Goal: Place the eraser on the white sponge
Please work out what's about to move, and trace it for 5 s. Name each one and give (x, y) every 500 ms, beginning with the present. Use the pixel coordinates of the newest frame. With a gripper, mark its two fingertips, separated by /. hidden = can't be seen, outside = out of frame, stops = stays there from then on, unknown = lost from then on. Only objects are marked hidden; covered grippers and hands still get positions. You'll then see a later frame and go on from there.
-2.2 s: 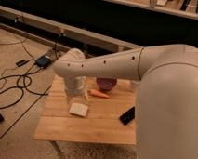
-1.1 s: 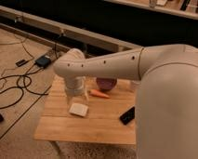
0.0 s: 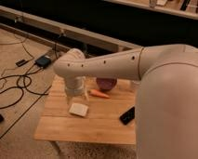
robot's right gripper: (70, 104)/(89, 102) (71, 105)/(91, 103) (80, 107)/(99, 108) (83, 110)/(101, 114) (83, 110)/(101, 114) (85, 112)/(103, 114) (91, 116)/(107, 108) (96, 117)/(106, 102) (96, 119)/(106, 104) (96, 119)/(106, 104) (100, 120)/(107, 103)

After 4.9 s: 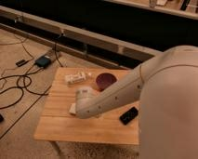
robot's right gripper: (99, 119)/(106, 103) (105, 125)/(111, 107) (117, 130)/(120, 112) (123, 129)/(123, 111) (126, 129)/(123, 112) (130, 128)/(126, 111) (134, 128)/(127, 111) (134, 128)/(127, 111) (136, 129)/(128, 114) (138, 128)/(128, 113) (141, 126)/(130, 111)

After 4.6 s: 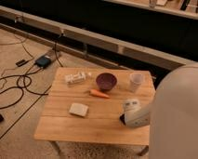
black eraser: (130, 116) (129, 116) (129, 115) (129, 115) (129, 115) (128, 115) (126, 112) (126, 107) (123, 101) (116, 97) (108, 95)
robot's right gripper: (139, 128)/(129, 113) (141, 125)/(130, 110) (137, 119)/(127, 106) (134, 120)/(124, 107) (133, 121)/(122, 108) (129, 118)/(125, 113) (127, 114)/(127, 113) (128, 108)/(127, 107) (125, 101)/(124, 100) (120, 98)/(119, 97) (110, 95)/(109, 94)

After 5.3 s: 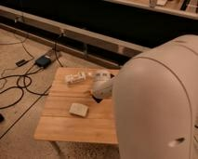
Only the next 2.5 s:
black eraser: (103, 94) (96, 95) (92, 97) (88, 99) (85, 101) (83, 102)
robot's right gripper: (105, 94)/(104, 93) (98, 95)/(97, 94) (92, 96)/(91, 96) (88, 98)/(87, 98) (85, 100)/(84, 100) (82, 101)/(81, 100)

